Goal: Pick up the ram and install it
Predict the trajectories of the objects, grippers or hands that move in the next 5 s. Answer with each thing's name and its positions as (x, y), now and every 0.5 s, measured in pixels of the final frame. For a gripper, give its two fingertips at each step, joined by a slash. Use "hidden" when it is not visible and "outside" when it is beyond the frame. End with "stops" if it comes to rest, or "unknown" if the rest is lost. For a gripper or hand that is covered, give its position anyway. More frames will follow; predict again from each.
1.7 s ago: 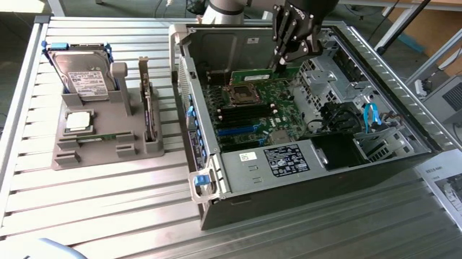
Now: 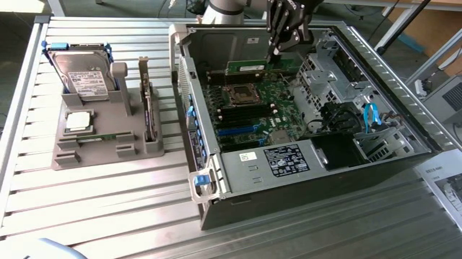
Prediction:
green RAM stick: (261, 66) (263, 66) (265, 66) (268, 66) (268, 66) (268, 67) (268, 68) (267, 69) (267, 70) (266, 72) (265, 75)
black robot gripper: (273, 63)/(271, 60) (275, 64)/(274, 61) (278, 64)/(276, 61) (280, 64)/(278, 61) (281, 64)/(279, 61) (280, 65)/(279, 62) (280, 65)/(278, 62) (279, 66)/(278, 63) (279, 68)/(277, 65) (278, 70)/(277, 67) (277, 73)/(275, 70)

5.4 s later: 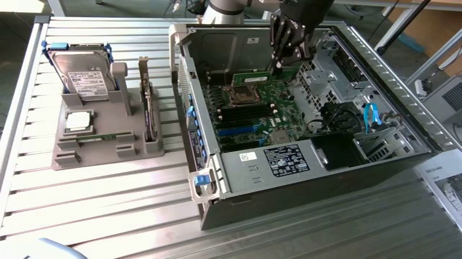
green RAM stick: (264, 77) (263, 79) (262, 81) (262, 83) (261, 85) (260, 87) (260, 89) (259, 91) (258, 92) stops
black robot gripper: (276, 75)/(274, 72) (275, 77)/(273, 74) (274, 79)/(272, 76) (273, 81)/(271, 78) (272, 83)/(271, 80) (271, 85)/(270, 82) (270, 87)/(269, 84) (270, 89)/(268, 86) (269, 90)/(268, 87) stops

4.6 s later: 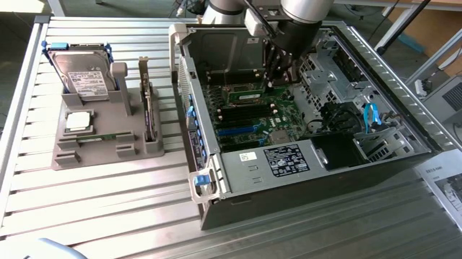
green RAM stick: (258, 94) (257, 96) (256, 97) (256, 99) (255, 100) stops
black robot gripper: (269, 92)/(267, 89) (268, 93)/(267, 91) (267, 95)/(266, 92) (267, 97)/(265, 94) (266, 98)/(264, 95) stops

